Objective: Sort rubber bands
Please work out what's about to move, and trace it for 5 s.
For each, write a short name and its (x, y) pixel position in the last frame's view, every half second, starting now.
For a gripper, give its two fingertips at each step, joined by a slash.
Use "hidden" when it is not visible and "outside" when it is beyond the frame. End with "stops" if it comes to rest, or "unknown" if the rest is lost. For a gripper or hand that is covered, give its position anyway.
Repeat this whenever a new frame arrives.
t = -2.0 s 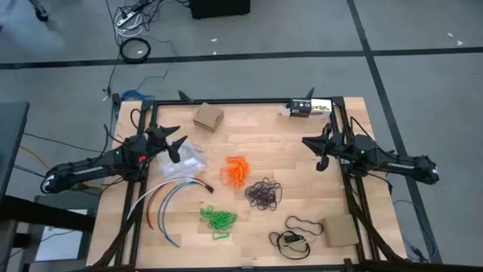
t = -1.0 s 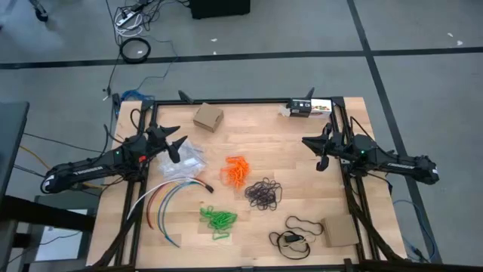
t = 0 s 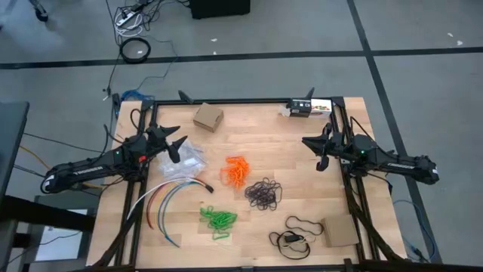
robot's left gripper: (181, 128)/(188, 137) (181, 128)/(188, 137) (181, 128)/(188, 137) (181, 128)/(188, 137) (180, 121)/(186, 130) (173, 113)/(181, 123) (175, 115)/(182, 123) (173, 110)/(179, 120) (219, 87)/(224, 102) (220, 144)/(219, 156) (193, 148)/(197, 159)

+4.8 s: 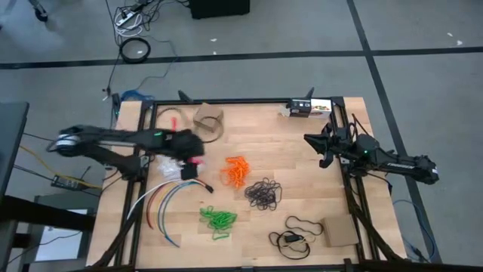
clear plastic zip bag: (183, 157) (183, 157) (183, 157) (183, 157) (183, 157) (183, 157) (185, 158) (204, 149) (238, 138) (260, 137) (268, 138)
robot's left gripper: (198, 151)/(199, 163) (199, 146)/(202, 155) (220, 106)/(226, 118) (229, 126)/(229, 138) (196, 155)/(197, 165) (190, 157)/(192, 167) (190, 162)/(193, 170) (208, 159)/(208, 160) (248, 130)/(248, 130) (266, 136)/(266, 137) (271, 132)/(271, 133)
robot's right gripper: (304, 137)/(305, 136) (304, 138)/(304, 136) (304, 138)/(304, 137) (303, 139)/(303, 137) (303, 139)/(303, 137) (303, 140)/(303, 138) (303, 140)/(303, 139) (303, 140)/(303, 139) (304, 139)/(304, 137) (299, 144)/(299, 143) (280, 152)/(281, 140)

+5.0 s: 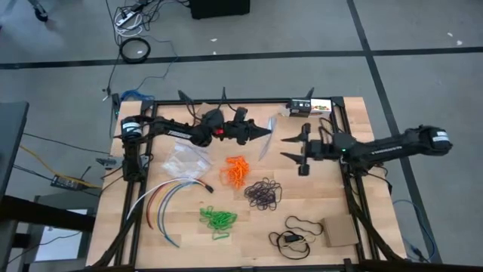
clear plastic zip bag: (268, 138) (266, 137) (266, 141) (269, 142) (272, 134) (279, 116) (273, 115) (269, 114) (262, 132) (255, 145) (252, 147)
robot's left gripper: (271, 132)/(271, 133) (271, 142)/(271, 142) (268, 137)/(268, 137) (264, 134)/(263, 135) (257, 134)/(255, 137) (257, 135)/(257, 141) (257, 125)/(259, 131) (260, 125)/(260, 127) (248, 138)/(248, 138) (242, 140)/(242, 140) (239, 140)/(239, 140)
robot's right gripper: (280, 152)/(281, 140) (264, 140)/(268, 127) (269, 141)/(269, 140) (276, 138)/(276, 138) (281, 129)/(281, 129) (290, 116)/(290, 116) (282, 113)/(282, 113) (277, 116)/(277, 116) (281, 125)/(286, 117) (261, 138)/(264, 130) (252, 147)/(254, 139)

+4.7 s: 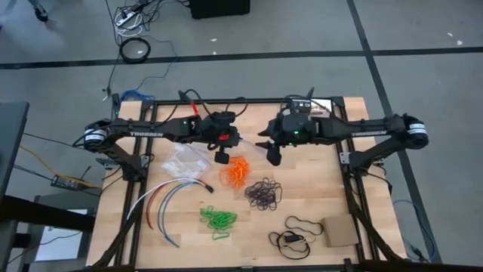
robot's left gripper: (242, 140)/(242, 140) (239, 140)/(239, 140) (240, 140)/(240, 140) (242, 145)/(242, 145) (242, 152)/(242, 152) (245, 153)/(245, 154) (246, 129)/(243, 141) (252, 146)/(246, 158) (256, 147)/(249, 158) (247, 152)/(242, 159) (245, 154)/(243, 157)
robot's right gripper: (256, 144)/(258, 136) (252, 146)/(254, 138) (255, 151)/(257, 143) (260, 147)/(262, 141) (258, 142)/(260, 137) (262, 144)/(262, 144) (265, 149)/(265, 149) (267, 150)/(267, 150) (267, 151)/(267, 151) (264, 149)/(264, 149) (259, 146)/(259, 146)

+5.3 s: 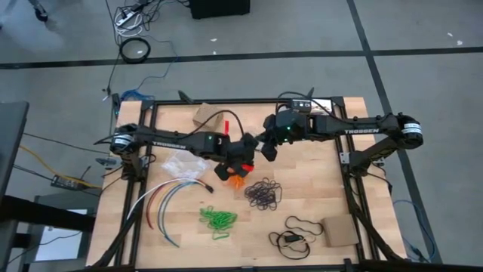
clear plastic zip bag: (254, 147) (253, 144) (251, 148) (247, 154) (237, 162) hidden hidden hidden (246, 190) stops
black rubber band: (266, 186) (266, 186) (266, 186) (266, 186) (266, 186) (266, 186) (265, 185) (265, 184) (264, 179) (261, 162) (265, 150)
black rubber band: (263, 191) (263, 191) (263, 191) (263, 191) (263, 191) (263, 191) (263, 191) (263, 190) (262, 187) (262, 173) (265, 162)
robot's left gripper: (246, 160)/(246, 160) (247, 169)/(247, 169) (242, 172)/(242, 172) (232, 172)/(232, 172) (229, 171)/(229, 171) (227, 185)/(227, 185) (230, 200)/(230, 200) stops
robot's right gripper: (255, 138)/(255, 138) (252, 127)/(252, 127) (251, 130)/(251, 130) (260, 147)/(262, 137) (269, 170)/(269, 161) (274, 184)/(274, 176) (273, 182)/(273, 174) (269, 180)/(269, 176) (263, 171)/(263, 171) (257, 152)/(257, 152) (261, 144)/(261, 144)

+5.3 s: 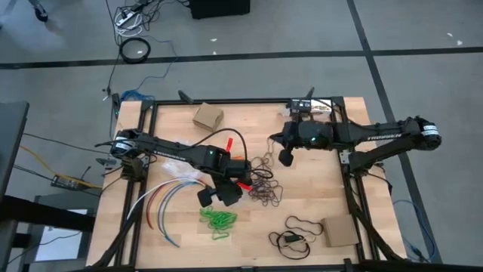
black rubber band: (269, 147) (280, 144) (286, 142) (275, 143) (272, 152) (266, 158) (264, 161) (262, 164) stops
black rubber band: (269, 159) (282, 155) (288, 152) (272, 153) (288, 169) stops
robot's left gripper: (230, 203)/(230, 203) (231, 203)/(231, 203) (232, 202)/(232, 202) (234, 202)/(234, 202) (234, 201)/(234, 201) (247, 195)/(247, 195) (257, 189)/(257, 189) (252, 190)/(252, 190) (250, 193)/(250, 193) stops
robot's right gripper: (270, 138)/(270, 138) (287, 121)/(287, 121) (284, 135)/(284, 135) (281, 143)/(281, 143) (273, 146)/(273, 146) (266, 148)/(266, 148) (267, 153)/(267, 153) (270, 165)/(269, 156) (283, 169)/(285, 158) (289, 175)/(290, 168) (280, 170)/(280, 170)

